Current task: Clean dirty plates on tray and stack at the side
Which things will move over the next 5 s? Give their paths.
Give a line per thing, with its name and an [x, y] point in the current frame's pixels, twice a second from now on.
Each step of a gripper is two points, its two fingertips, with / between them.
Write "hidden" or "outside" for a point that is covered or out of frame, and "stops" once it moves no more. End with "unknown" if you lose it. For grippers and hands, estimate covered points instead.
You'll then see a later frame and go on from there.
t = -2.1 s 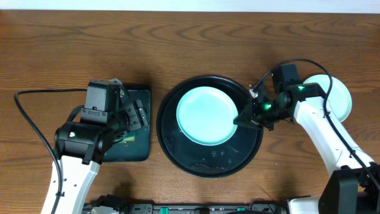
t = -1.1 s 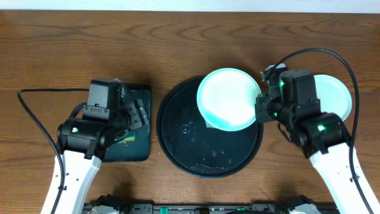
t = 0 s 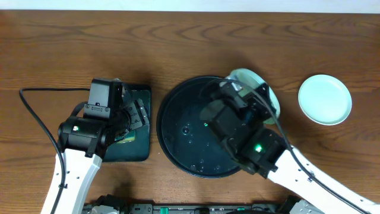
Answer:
mint green plate: [253, 96] [249, 96] [245, 95] [242, 94] [239, 94] [236, 94] [232, 95] [223, 96] [272, 78] [302, 84] [323, 97]
robot's right gripper: [265, 86]/[265, 86] [247, 86]/[247, 86] [249, 85]/[249, 85] [241, 85]/[241, 85] [225, 87]/[225, 87] [228, 87]/[228, 87] [252, 76]/[252, 76] [245, 87]/[245, 87] [297, 81]/[297, 81] [344, 109]/[344, 109] [346, 118]/[346, 118]

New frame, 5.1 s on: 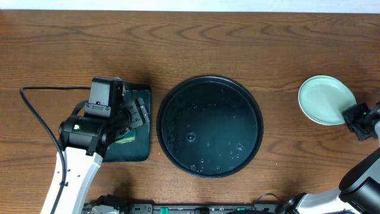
robot's left gripper: [121, 119]/[145, 109] [123, 119]/[146, 110] [122, 120]/[146, 110] [105, 116]/[131, 107] [66, 143]/[94, 129] [59, 148]/[88, 133] [59, 148]/[88, 133] [59, 148]/[88, 133] [52, 147]/[81, 131] [60, 123]/[87, 112] [73, 118]/[99, 112]
robot's right gripper: [348, 120]/[348, 120] [342, 107]/[349, 121] [343, 111]/[345, 114] [318, 72]/[331, 76] [283, 71]/[316, 71] [281, 84]/[314, 84] stops

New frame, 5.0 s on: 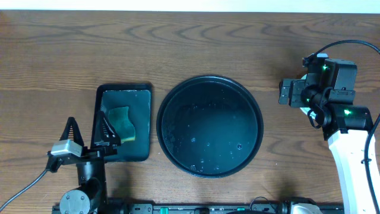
robot's left gripper: [73, 118]/[99, 112] [76, 115]/[101, 111] [78, 114]/[106, 113] [99, 124]/[122, 119] stops
robot's right gripper: [280, 84]/[313, 84] [280, 84]/[313, 84] [280, 84]/[313, 84] [280, 84]/[313, 84] [280, 84]/[313, 84] [280, 84]/[313, 84] [280, 84]/[313, 84] [297, 84]/[336, 84] [321, 126]/[373, 126] [318, 142]/[372, 141] [290, 119]/[335, 112]

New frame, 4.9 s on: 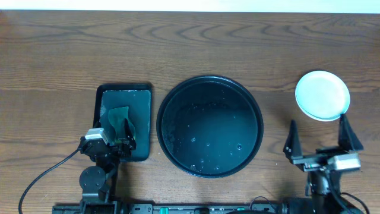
robot's right gripper: [294, 120]/[340, 114] [281, 119]/[321, 112] [270, 121]/[303, 115] [268, 124]/[301, 118] stops

